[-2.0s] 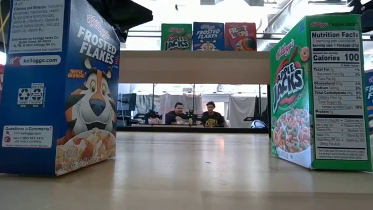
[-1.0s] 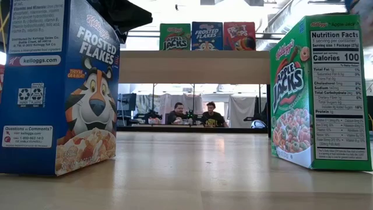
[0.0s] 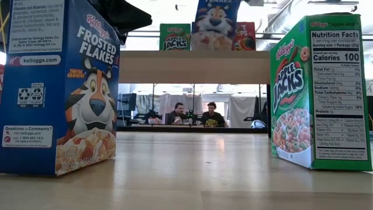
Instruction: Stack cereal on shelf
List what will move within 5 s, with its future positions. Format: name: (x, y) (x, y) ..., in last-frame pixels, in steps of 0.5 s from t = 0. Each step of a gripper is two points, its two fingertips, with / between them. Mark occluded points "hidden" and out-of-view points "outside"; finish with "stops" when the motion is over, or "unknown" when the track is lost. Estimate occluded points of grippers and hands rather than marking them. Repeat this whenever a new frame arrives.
blue Frosted Flakes box: (216, 19) (211, 23) (211, 23) (211, 23) (211, 23) (209, 25) (206, 30) stops
left gripper: (151, 16)/(151, 23) (151, 16)/(151, 23) (151, 16)/(151, 23) (154, 8)/(155, 14) (168, 12)/(168, 19) (186, 29)/(184, 35) (186, 34)/(185, 39) (186, 36)/(185, 41) (186, 39)/(184, 44) (184, 39)/(182, 44) (178, 37)/(175, 42)
right gripper: outside (216, 10)/(224, 9) outside outside outside (229, 33)/(232, 37) (225, 34)/(228, 39) (224, 36)/(226, 40) (223, 37)/(226, 41) (226, 30)/(228, 33) (229, 15)/(232, 18)

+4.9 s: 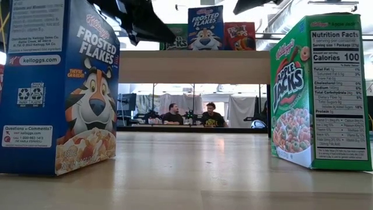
left gripper: (176, 37)/(173, 43) (185, 36)/(183, 41) (186, 36)/(184, 42) (188, 37)/(185, 43) (189, 38)/(187, 44) (191, 38)/(188, 45) (189, 30)/(186, 37) (173, 18)/(171, 26) (167, 13)/(166, 21) (165, 10)/(164, 19) (165, 11)/(164, 19)
right gripper: (234, 11)/(236, 15) (211, 29)/(215, 33) (210, 32)/(214, 36) (211, 34)/(215, 38) (212, 36)/(216, 40) (213, 37)/(217, 41) (209, 34)/(214, 39) (222, 11)/(225, 16) (294, 3)/(297, 22) (352, 0)/(358, 31) (304, 8)/(328, 26)

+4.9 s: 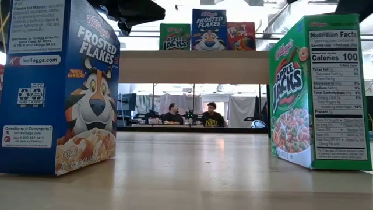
green Apple Jacks box: (319, 94) (318, 94) (274, 94) (230, 93) (186, 92) (177, 97) (176, 99) (176, 99) (176, 99) (175, 96) (173, 92)
left gripper: (165, 10)/(164, 19) (165, 12)/(164, 20) (163, 13)/(162, 21) (161, 15)/(161, 23) (159, 16)/(159, 24) (156, 10)/(157, 19) (170, 4)/(168, 10) (179, 27)/(176, 32) (177, 48)/(182, 45) (173, 56)/(181, 48) (169, 59)/(178, 50)
right gripper: (309, 0)/(332, 22) (284, 39)/(312, 42) (251, 45)/(276, 46) (219, 51)/(241, 51) (186, 57)/(205, 55) (178, 17)/(188, 37) outside outside outside outside outside

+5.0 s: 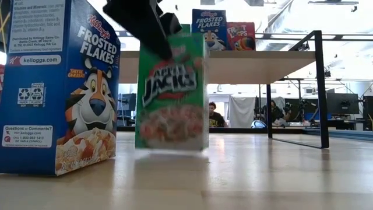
green Apple Jacks box: (173, 92) (161, 9) (166, 23) (169, 30) (168, 32) (168, 32) (168, 32) (170, 32) stops
left gripper: (169, 59)/(178, 50) outside outside (169, 14)/(172, 14) (170, 15)/(173, 15) outside outside (164, 35)/(161, 38) (172, 34)/(169, 37) (177, 26)/(174, 29) (178, 5)/(176, 9)

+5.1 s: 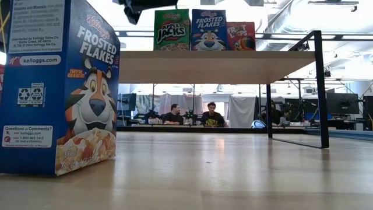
red Froot Loops box: hidden hidden hidden hidden hidden hidden hidden (270, 8) (259, 19) (249, 29) (246, 33)
left gripper: (178, 0)/(176, 4) (178, 0)/(175, 0) (178, 0)/(175, 0) (168, 0)/(167, 0) (165, 0)/(164, 0) (165, 0)/(164, 0) (163, 0)/(162, 0) (160, 0)/(159, 0) (158, 0)/(157, 0) stops

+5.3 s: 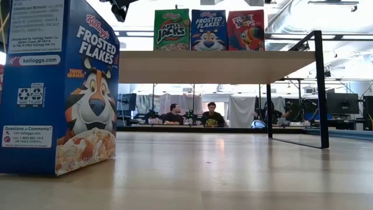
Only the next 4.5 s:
red Froot Loops box: (0, 102) (0, 102) (0, 102) (0, 102) (0, 102) (2, 72) (3, 42) (5, 12) (78, 15) (150, 19)
left gripper: (156, 0)/(154, 0) (153, 0)/(152, 0) outside outside (0, 56)/(13, 58) outside outside outside outside outside
right gripper: outside (247, 13)/(250, 15) (249, 2)/(252, 7) (249, 2)/(253, 7) (249, 2)/(253, 6) (252, 1)/(255, 4) (254, 1)/(258, 2) (256, 0)/(261, 0) outside outside

